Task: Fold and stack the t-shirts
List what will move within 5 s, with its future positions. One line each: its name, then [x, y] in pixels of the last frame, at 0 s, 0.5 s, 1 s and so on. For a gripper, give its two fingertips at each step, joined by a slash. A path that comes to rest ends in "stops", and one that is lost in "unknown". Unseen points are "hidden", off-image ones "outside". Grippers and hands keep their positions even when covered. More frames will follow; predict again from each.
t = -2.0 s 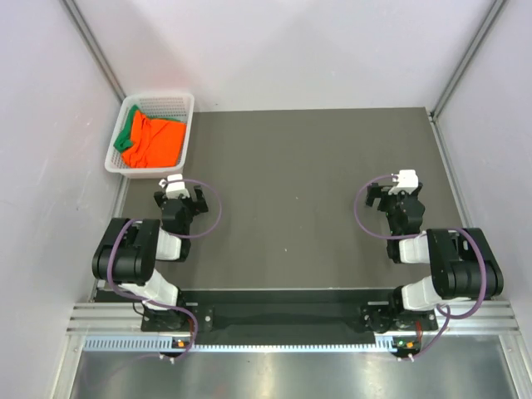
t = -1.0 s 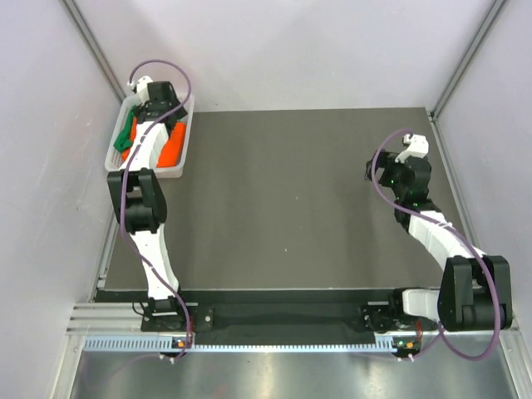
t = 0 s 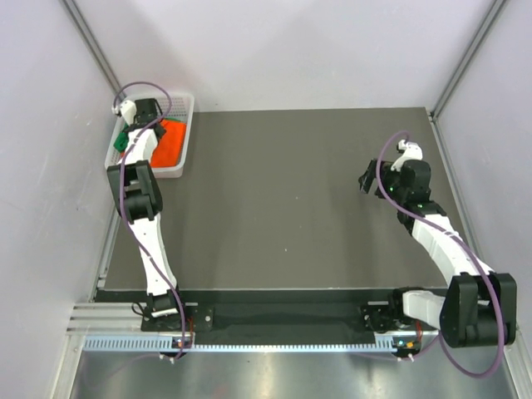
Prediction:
orange t-shirt: [155, 142] [155, 142] [165, 132] [184, 115] [209, 113] [266, 181] [303, 224] [303, 224] [303, 224] [303, 223] [293, 151]
robot's left gripper: [143, 147]/[154, 137] [142, 142]/[147, 137] [144, 131]/[144, 131] [133, 54]/[133, 54] [191, 38]/[191, 38] [305, 139]/[310, 139] [271, 193]/[278, 195] [241, 204]/[255, 202] [245, 197]/[259, 196] [254, 188]/[254, 188] [234, 120]/[234, 120]
robot's right gripper: [360, 179]/[387, 183] [358, 178]/[384, 182] [354, 176]/[378, 179] [340, 178]/[365, 178] [333, 184]/[360, 182] [337, 186]/[363, 185] [333, 195]/[352, 195] [305, 210]/[322, 207] [304, 212]/[318, 210] [308, 206]/[310, 206] [323, 119]/[323, 118]

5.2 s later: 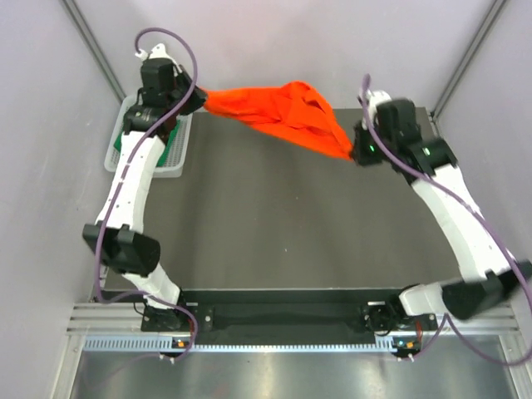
orange t-shirt: [288, 116] [280, 217] [288, 199] [291, 205] [294, 218] [294, 218] [294, 218] [294, 217] [290, 209] [287, 192] [281, 144]
robot's left gripper: [206, 96]/[206, 96] [198, 152]/[198, 152] [192, 135]/[192, 135] [202, 149]/[212, 145] [210, 185]/[219, 183] [222, 189]/[228, 188] [227, 185]/[236, 182] [289, 188]/[306, 188] [300, 202]/[300, 202] [309, 115]/[309, 115] [268, 32]/[268, 32]
robot's right gripper: [353, 153]/[353, 153] [387, 224]/[387, 224] [396, 188]/[396, 188] [373, 232]/[395, 240] [321, 191]/[335, 192] [315, 196]/[325, 198] [319, 205]/[319, 205] [327, 209]/[327, 209] [333, 221]/[333, 221] [338, 247]/[338, 247] [324, 235]/[324, 235]

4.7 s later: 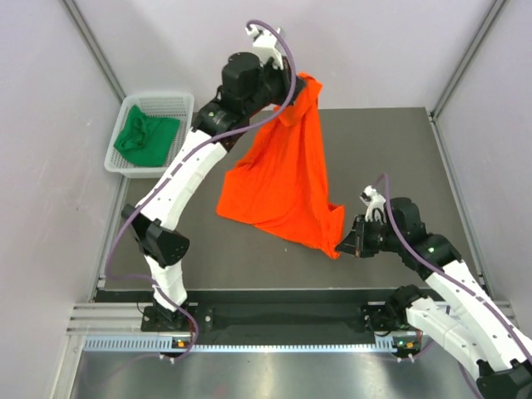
orange t-shirt: [286, 177] [278, 122] [253, 164] [278, 216] [278, 216] [278, 216] [278, 216] [278, 216] [282, 213] [289, 202] [293, 196]
robot's left gripper: [304, 83]/[304, 83] outside [256, 0]/[256, 0] [297, 129]/[298, 129] [262, 135]/[280, 140] [233, 170]/[248, 171] [212, 191]/[231, 189] [218, 196]/[231, 195] [222, 194]/[235, 193] [227, 191]/[241, 189] [236, 209]/[247, 208]
robot's right gripper: [336, 247]/[336, 247] [323, 227]/[323, 227] [332, 223]/[332, 223] [327, 230]/[327, 230] [309, 266]/[312, 264] [306, 231]/[323, 229] [319, 190]/[336, 192] [318, 166]/[329, 167] [337, 164]/[337, 164] [364, 112]/[370, 113] [347, 168]/[364, 173]

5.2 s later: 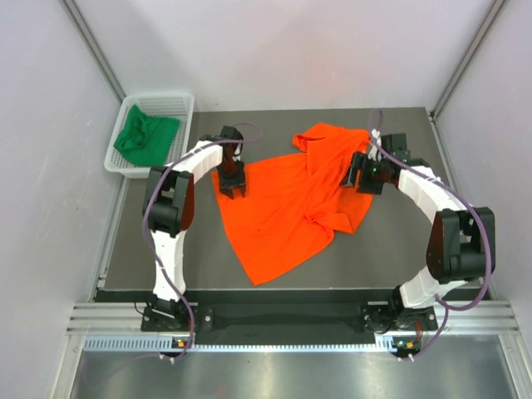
orange t-shirt: [293, 196] [293, 196] [293, 197] [294, 197] [299, 201] [299, 201] [302, 200] [304, 193] [303, 188] stops
robot's left gripper: [233, 198]/[243, 196] [227, 195]/[237, 195] [225, 221]/[235, 220] [225, 220]/[236, 218] [221, 232]/[235, 229] [222, 231]/[238, 227] [228, 223]/[233, 221] [228, 187]/[228, 187] [208, 184]/[215, 182] [205, 218]/[212, 215] [211, 239]/[222, 230]
robot's right gripper: [341, 186]/[356, 190] [341, 208]/[347, 210] [340, 212]/[347, 214] [348, 233]/[349, 234] [347, 255]/[361, 263] [360, 224]/[377, 233] [367, 212]/[383, 221] [370, 203]/[371, 204] [364, 182]/[385, 192] [351, 200]/[370, 214] [352, 214]/[371, 228]

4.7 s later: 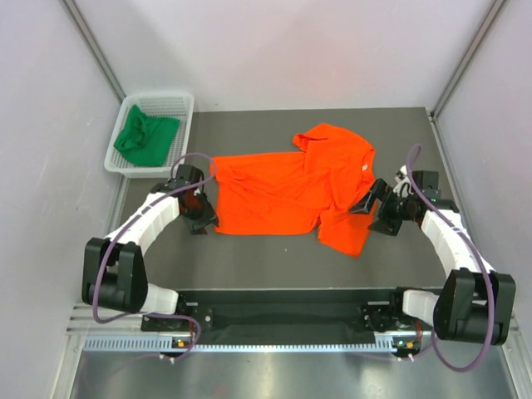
orange t-shirt: [303, 188] [303, 188] [303, 188] [303, 188] [303, 188] [303, 188] [303, 188] [306, 172] [306, 155] [324, 207] [292, 228]
robot's left gripper: [207, 232]/[218, 226] [211, 237]/[221, 227] [213, 235]/[219, 226] [219, 231]/[219, 231] [217, 228]/[217, 228] [217, 226]/[217, 226] [217, 225]/[217, 225] [207, 188]/[207, 188] [172, 116]/[172, 116] [115, 92]/[115, 92] [213, 117]/[213, 117]
robot's right gripper: [350, 211]/[368, 226] [352, 220]/[371, 235] [358, 231]/[377, 247] [361, 235]/[375, 248] [358, 250]/[364, 258] [354, 250]/[357, 255] [353, 253]/[353, 253] [380, 192]/[380, 192] [456, 115]/[456, 115] outside [420, 149]/[420, 149]

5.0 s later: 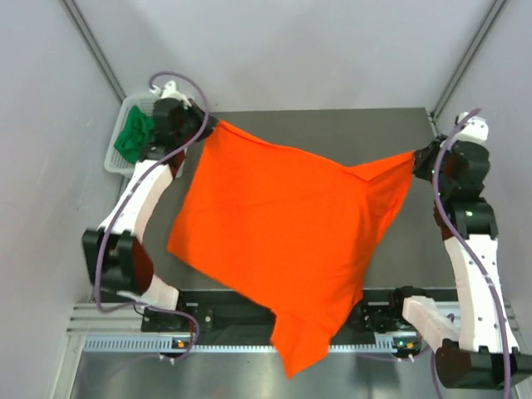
orange t-shirt: [289, 229] [296, 227] [299, 228] [301, 223] [310, 191] [294, 220] [294, 232] [299, 226] [302, 221] [305, 215] [306, 214]
robot's left gripper: [216, 120]/[216, 120] [240, 132]/[240, 132] [240, 144]/[240, 144] [237, 135]/[237, 135] [191, 73]/[191, 73] [76, 88]/[76, 88] [188, 78]/[188, 78] [247, 137]/[247, 137] [252, 129]/[252, 129] [251, 136]/[251, 136] [252, 136]/[252, 136]
robot's right gripper: [418, 151]/[418, 151] [395, 150]/[395, 150] [392, 162]/[392, 162] [398, 166]/[398, 166] [465, 119]/[465, 119] outside [460, 143]/[460, 143] [395, 153]/[395, 153] [390, 138]/[390, 138] [405, 130]/[405, 130] [396, 143]/[396, 143]

